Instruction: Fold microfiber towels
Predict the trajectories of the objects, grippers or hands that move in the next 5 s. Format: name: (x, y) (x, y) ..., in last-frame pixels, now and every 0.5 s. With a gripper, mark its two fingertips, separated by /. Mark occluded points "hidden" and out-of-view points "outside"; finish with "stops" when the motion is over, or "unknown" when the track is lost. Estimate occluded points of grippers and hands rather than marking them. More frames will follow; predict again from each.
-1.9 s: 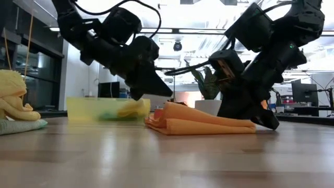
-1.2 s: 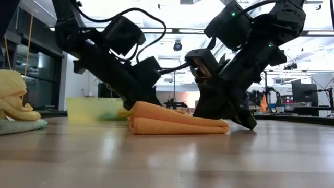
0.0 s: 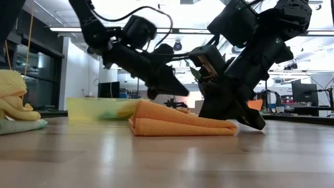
translucent yellow plastic bin: (108, 109) (108, 109) (108, 109) (105, 109) (103, 109) stops
robot's left gripper: (189, 94)/(189, 94) (201, 115)/(201, 115) (186, 123)/(186, 123) (172, 101)/(172, 101) (188, 114)/(188, 114) (181, 121)/(181, 121) (181, 101)/(181, 101) (184, 121)/(184, 121) (176, 123)/(176, 123) (174, 118)/(174, 118) (166, 91)/(166, 91)

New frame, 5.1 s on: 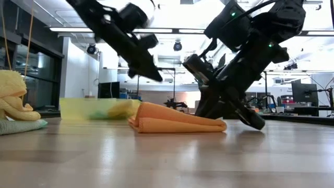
orange microfiber towel: (173, 120) (172, 118) (176, 118) (178, 119) (178, 119) (178, 120) (177, 115) (176, 109) (176, 100) stops
robot's left gripper: (162, 81)/(162, 81) (137, 65)/(137, 65) (139, 48)/(139, 48) (140, 58)/(139, 54) (156, 96)/(154, 97) (154, 121)/(146, 130) (152, 124)/(149, 129) (150, 112)/(149, 112) (157, 79)/(157, 79) (158, 81)/(158, 81) (158, 83)/(158, 82)
robot's right gripper: (198, 135)/(198, 135) (192, 131)/(192, 131) (187, 90)/(187, 90) (233, 87)/(236, 95) (236, 97)/(237, 105) (234, 98)/(235, 105) (231, 97)/(234, 105) (230, 97)/(233, 104) (214, 78)/(216, 91) (223, 78)/(217, 87) (221, 96)/(216, 98)

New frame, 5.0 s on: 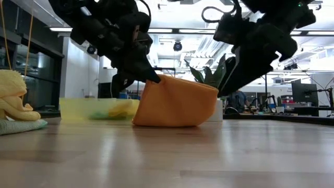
orange microfiber towel: (174, 102) (173, 102) (174, 102) (174, 102) (161, 100) (150, 103) (135, 104) (149, 106) (161, 105) (164, 104) (160, 105)
robot's left gripper: (158, 83)/(158, 82) (158, 83)/(158, 83) (158, 83)/(158, 82) (157, 82)/(157, 82) (143, 74)/(143, 74) (132, 81)/(132, 81) (118, 86)/(118, 86) (127, 91)/(127, 91) (143, 97)/(143, 97) (158, 88)/(158, 88) (141, 90)/(141, 90)
robot's right gripper: (221, 96)/(216, 98) (211, 98)/(210, 100) (205, 101)/(207, 100) (208, 100)/(208, 100) (209, 90)/(209, 90) (194, 85)/(194, 85) (175, 87)/(175, 87) (193, 92)/(193, 92) (201, 92)/(201, 92) (191, 79)/(191, 79) (189, 88)/(189, 88)

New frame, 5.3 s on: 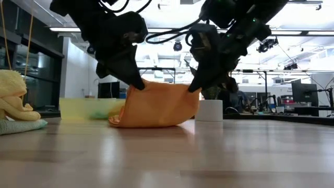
orange microfiber towel: (158, 105) (187, 104) (190, 102) (190, 105) (193, 104) (190, 105) (187, 108) (185, 111) (184, 112) (183, 112) (171, 108)
robot's left gripper: (143, 88)/(143, 88) (170, 92)/(170, 92) (169, 93)/(169, 93) (162, 98)/(162, 98) (173, 94)/(173, 94) (171, 97)/(171, 97) (173, 111)/(173, 111) (170, 119)/(170, 119) (168, 120)/(168, 120) (167, 111)/(167, 111) (157, 95)/(157, 95)
robot's right gripper: (192, 93)/(192, 93) (225, 86)/(225, 86) (212, 75)/(212, 75) (212, 92)/(212, 92) (226, 83)/(226, 83) (215, 78)/(215, 78) (210, 82)/(210, 82) (206, 92)/(206, 92) (195, 90)/(202, 96) (199, 97)/(207, 103) (201, 100)/(209, 105)

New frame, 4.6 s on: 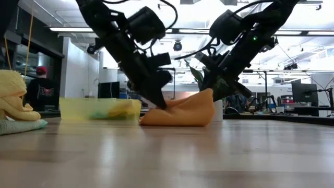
orange microfiber towel: (181, 111) (169, 108) (169, 110) (147, 114) (127, 118) (127, 111) (132, 104) (141, 103) (143, 106) stops
robot's left gripper: (165, 107)/(165, 107) (155, 96)/(155, 96) (157, 99)/(157, 99) (77, 95)/(77, 95) (92, 102)/(92, 102) (116, 100)/(116, 100) (140, 74)/(140, 74) (149, 87)/(149, 87) stops
robot's right gripper: (199, 98)/(207, 103) (202, 101)/(210, 106) (209, 91)/(215, 97) (186, 79)/(189, 91) (151, 111)/(151, 111) (165, 126)/(165, 126) (160, 120)/(160, 120) (158, 119)/(158, 119) (141, 118)/(141, 118) (141, 107)/(141, 107) (179, 118)/(179, 118)

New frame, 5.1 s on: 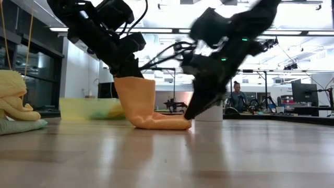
orange microfiber towel: (146, 108) (156, 110) (167, 113) (168, 113) (168, 114) (169, 114) (170, 115) (170, 116) (173, 116) (175, 116) (176, 116)
robot's left gripper: (149, 89)/(149, 89) (155, 90)/(155, 90) (176, 107)/(176, 107) (182, 109)/(185, 109) (182, 92)/(189, 92) (156, 85)/(158, 86) (160, 94)/(160, 94) (172, 103)/(172, 103) (208, 89)/(208, 89) (174, 75)/(174, 75) (175, 88)/(175, 92)
robot's right gripper: (185, 119)/(185, 119) (212, 113)/(212, 113) (191, 121)/(191, 121) (193, 121)/(193, 121) (192, 120)/(192, 120) (202, 117)/(202, 117) (208, 99)/(208, 99) (207, 88)/(207, 88) (207, 87)/(207, 87) (209, 90)/(209, 90) (212, 81)/(212, 81)

